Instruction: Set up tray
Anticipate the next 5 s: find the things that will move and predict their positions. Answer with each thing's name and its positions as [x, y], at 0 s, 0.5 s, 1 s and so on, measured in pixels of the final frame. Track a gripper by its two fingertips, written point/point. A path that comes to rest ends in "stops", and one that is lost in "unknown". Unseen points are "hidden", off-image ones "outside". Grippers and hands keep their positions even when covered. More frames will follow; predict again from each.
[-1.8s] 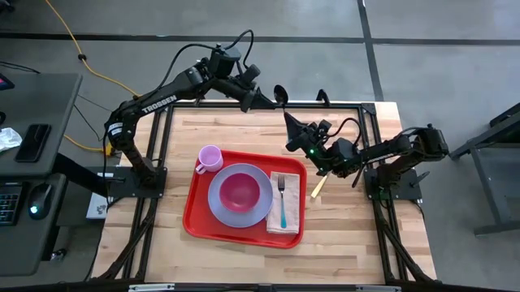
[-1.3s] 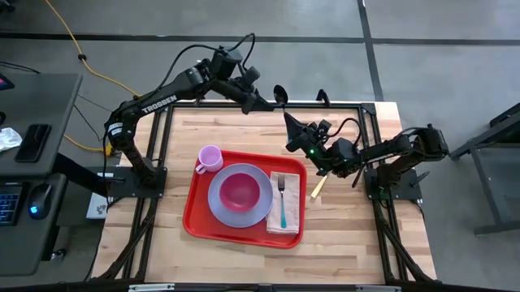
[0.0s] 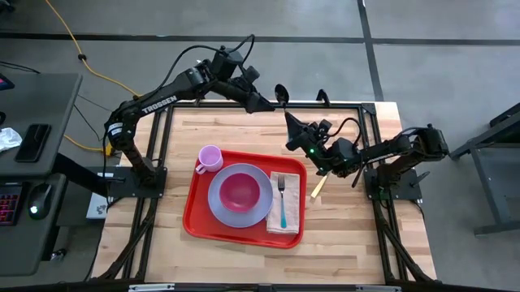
spoon with teal handle: [286, 113] [287, 109] [285, 109] [283, 109] [278, 119] [282, 130] [274, 138] stops
robot's left gripper: [269, 104]/[274, 109] [274, 103]/[277, 106] [273, 102]/[277, 104] [276, 100]/[281, 103] [279, 99]/[283, 103] [281, 102]/[282, 105] [263, 98]/[263, 98] [260, 99]/[261, 100] [256, 96]/[257, 97] [253, 92]/[254, 94] [240, 92]/[241, 94]
robot's right gripper: [286, 112]/[286, 112] [287, 107]/[287, 107] [286, 105]/[286, 105] [285, 106]/[285, 106] [278, 105]/[278, 105] [278, 105]/[278, 105] [278, 106]/[278, 106] [276, 101]/[276, 101] [278, 91]/[278, 91] [272, 94]/[272, 94] [269, 106]/[269, 106]

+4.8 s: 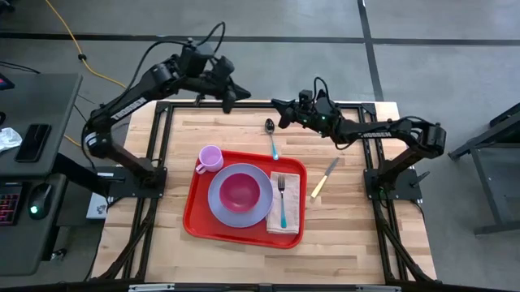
robot's left gripper: [249, 93]/[250, 95] [227, 100]/[228, 101] [210, 112]/[211, 114] [206, 121]/[206, 122] [208, 128]/[208, 129] [210, 133]/[210, 135] stops
robot's right gripper: [271, 101]/[271, 101] [265, 108]/[267, 106] [261, 109]/[266, 107] [253, 124]/[258, 122] [260, 132]/[266, 130] [266, 138]/[272, 136] [268, 142]/[274, 140] [266, 136]/[272, 135] stops

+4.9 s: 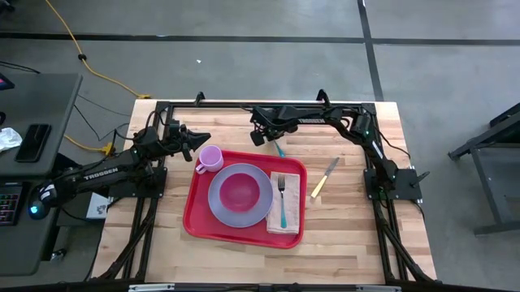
spoon with teal handle: [274, 139] [273, 137] [275, 135] [278, 144] [280, 165] [279, 185] [278, 197] [280, 200] stops
robot's left gripper: [210, 135]/[211, 136] [210, 135]/[211, 136] [210, 135]/[211, 137] [211, 138]/[212, 140] [212, 145]/[212, 146] [212, 152]/[212, 154] [212, 156]/[211, 158] [211, 157]/[210, 159] stops
robot's right gripper: [269, 137]/[269, 137] [268, 134]/[268, 134] [271, 130]/[271, 130] [275, 141]/[276, 141] [278, 159]/[279, 159] [278, 177]/[278, 177] [277, 190]/[277, 190] [278, 192]/[278, 192] [281, 193]/[282, 193] [281, 190]/[281, 190] [278, 187]/[279, 187]

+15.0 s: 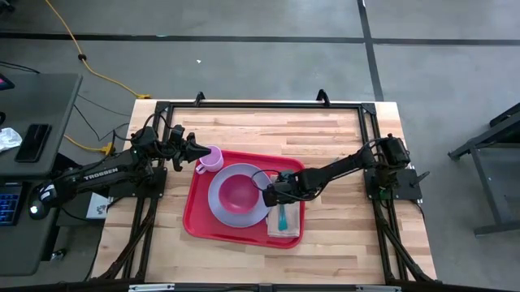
robot's right gripper: [280, 199]/[281, 199] [285, 199]/[285, 199] [286, 196]/[286, 196] [288, 186]/[288, 186] [290, 183]/[290, 183] [291, 184]/[291, 184] [287, 185]/[287, 185] [284, 186]/[284, 186] [294, 182]/[294, 182] [294, 185]/[294, 185] [292, 186]/[292, 186]

